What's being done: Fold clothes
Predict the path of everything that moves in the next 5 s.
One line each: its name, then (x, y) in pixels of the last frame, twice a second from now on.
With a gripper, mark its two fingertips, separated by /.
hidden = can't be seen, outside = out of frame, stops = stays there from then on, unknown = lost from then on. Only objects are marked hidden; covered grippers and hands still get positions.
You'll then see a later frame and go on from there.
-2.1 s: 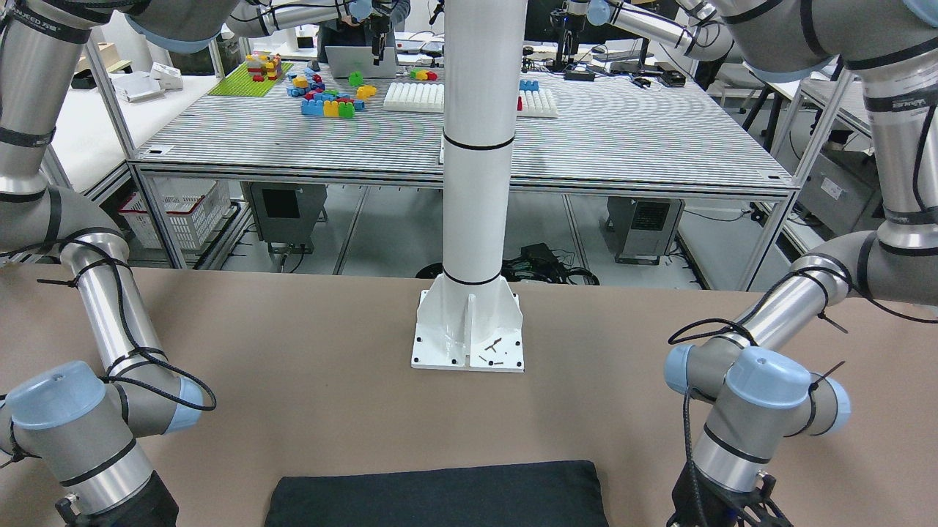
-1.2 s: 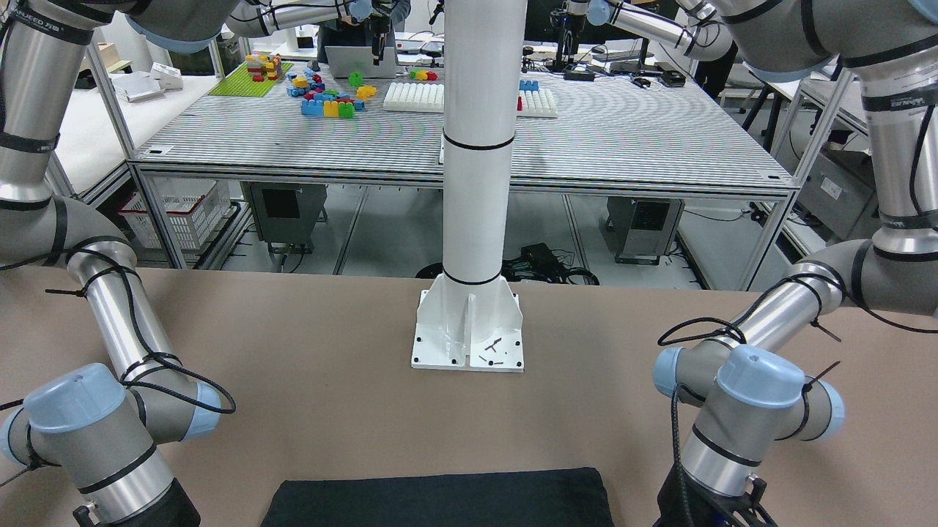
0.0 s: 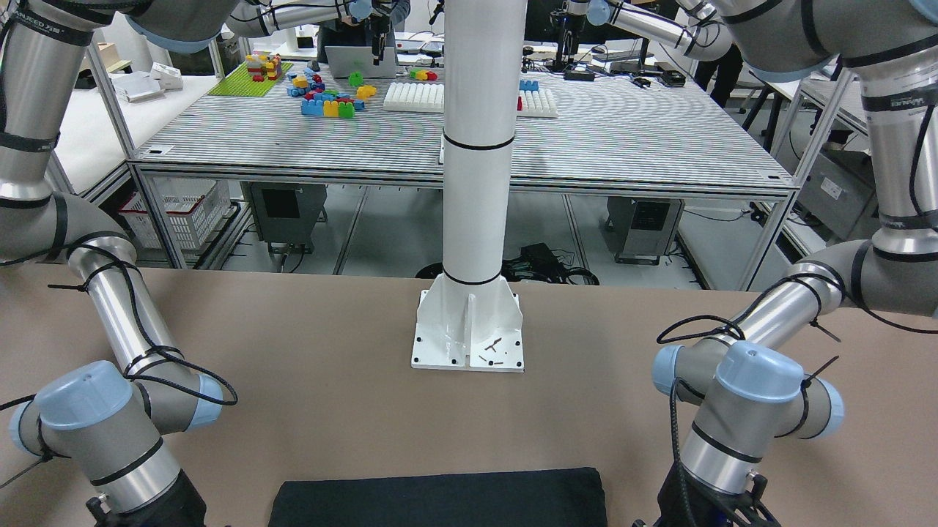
black garment: (440, 505) (440, 505) (440, 505) (440, 505) (441, 506) (442, 506) (437, 487) (433, 468) (435, 463) stops
left gripper: outside (305, 508)/(276, 518) (306, 505)/(277, 515) (307, 500)/(280, 510) (307, 492)/(288, 500) (307, 484)/(298, 488) (346, 427)/(340, 429) (380, 380)/(369, 381) (371, 386)/(345, 388) (357, 397)/(322, 401) (338, 413)/(303, 418)
right gripper: outside outside outside outside outside outside outside outside outside (612, 511)/(658, 513) (605, 482)/(646, 488)

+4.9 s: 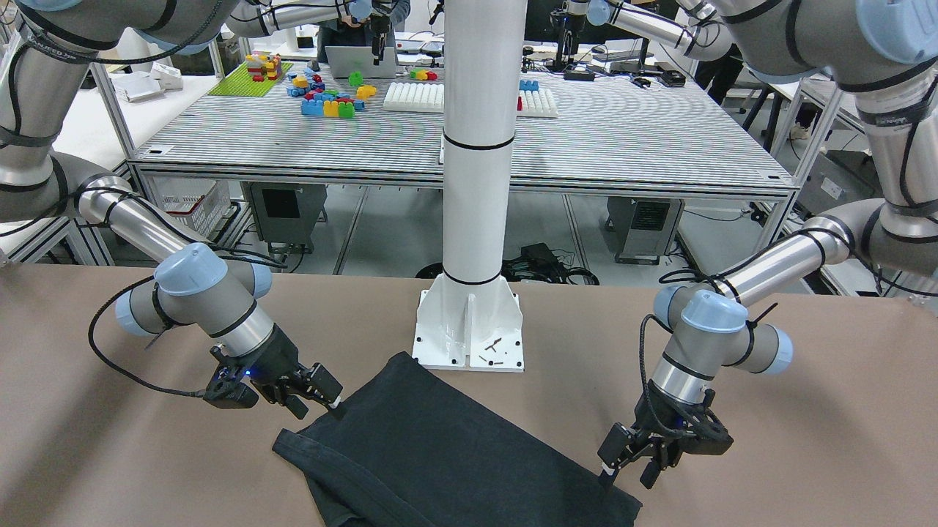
left gripper: (339, 413)/(303, 417) (336, 415)/(301, 420) (334, 418)/(299, 422) (331, 420)/(296, 424) (331, 420)/(296, 425) (331, 420)/(296, 425) (332, 420)/(296, 425) (333, 421)/(297, 425) (331, 426)/(293, 429) (323, 437)/(280, 439) (317, 445)/(271, 447)
right gripper: (605, 482)/(646, 487) (604, 484)/(645, 490) (603, 487)/(644, 492) (602, 490)/(643, 495) (610, 490)/(639, 494) (618, 490)/(635, 493) (623, 496)/(630, 497) (618, 515)/(626, 515) (614, 526)/(623, 526) outside outside

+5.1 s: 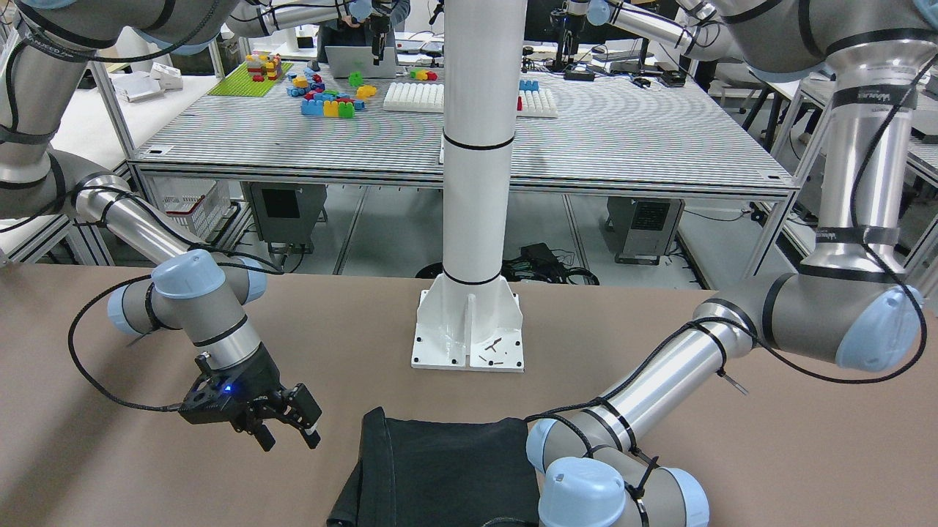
left gripper: (315, 446)/(268, 449) (331, 469)/(274, 474) (346, 490)/(278, 496) outside outside outside outside outside outside outside outside

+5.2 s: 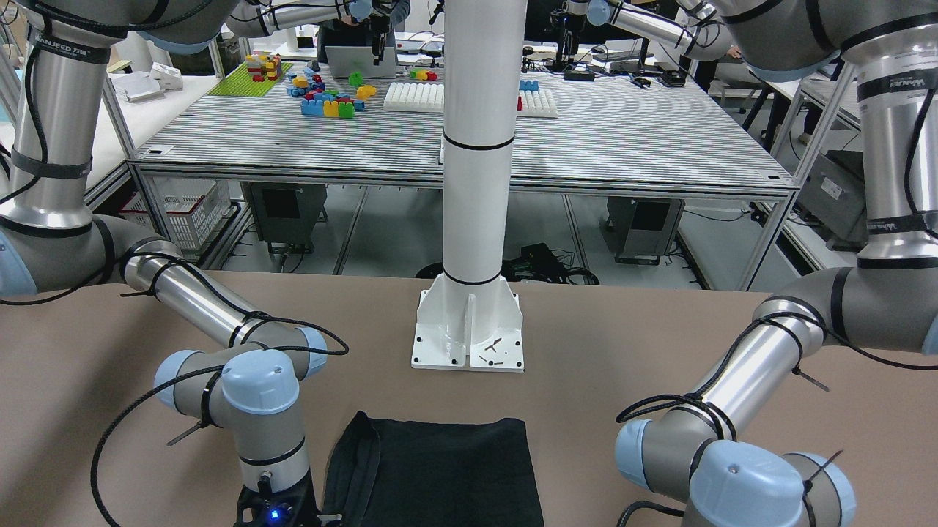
left gripper: outside outside outside outside outside outside (405, 480)/(349, 490) (400, 485)/(347, 494) (394, 490)/(344, 498) (387, 493)/(340, 500) (376, 480)/(329, 487)

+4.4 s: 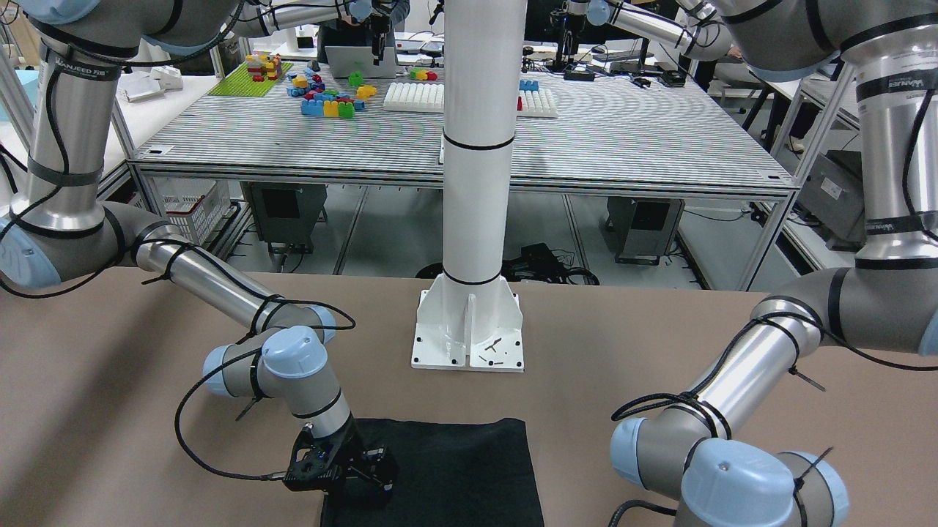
left gripper: (388, 495)/(342, 502) (378, 483)/(331, 489) (368, 471)/(322, 476) (372, 464)/(331, 464) (382, 455)/(350, 454) (395, 446)/(375, 445) (405, 438)/(395, 438) (408, 432)/(401, 433) (411, 428)/(405, 430) stops

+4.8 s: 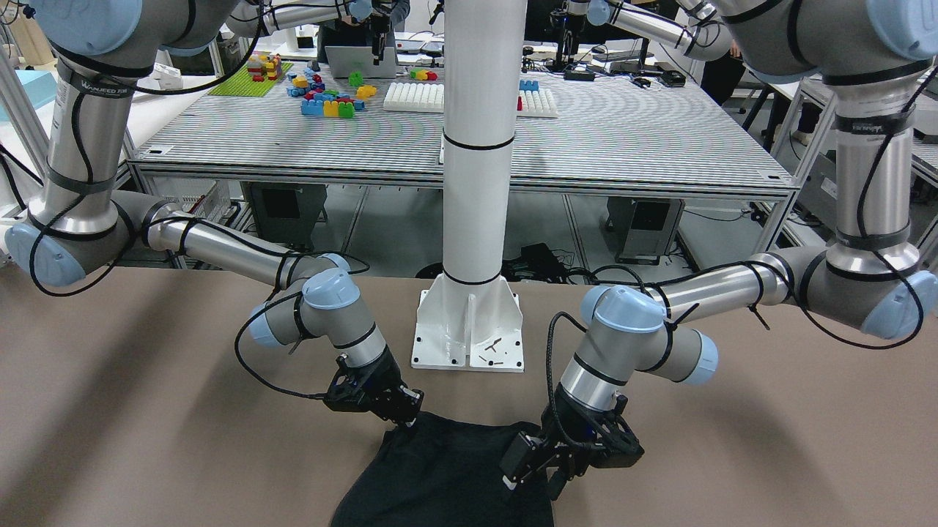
black garment: (451, 477) (451, 477) (451, 477) (451, 477) (451, 477) (447, 467) (443, 457) (439, 447) (436, 467) (433, 494) (438, 515)
left gripper: (412, 425)/(406, 426) (412, 425)/(406, 426) (412, 425)/(406, 426) (412, 425)/(406, 426) (412, 425)/(406, 426) (409, 403)/(403, 405) (406, 380)/(400, 383) (403, 358)/(398, 361) (393, 406)/(386, 408) (380, 466)/(373, 468) (375, 515)/(368, 516)
right gripper: (509, 487)/(551, 498) (511, 468)/(551, 477) (514, 449)/(551, 457) (517, 429)/(551, 437) (527, 430)/(536, 433) (524, 409)/(531, 411) (520, 385)/(527, 388) (516, 362)/(522, 365) (525, 418)/(532, 420) (536, 489)/(544, 489) outside

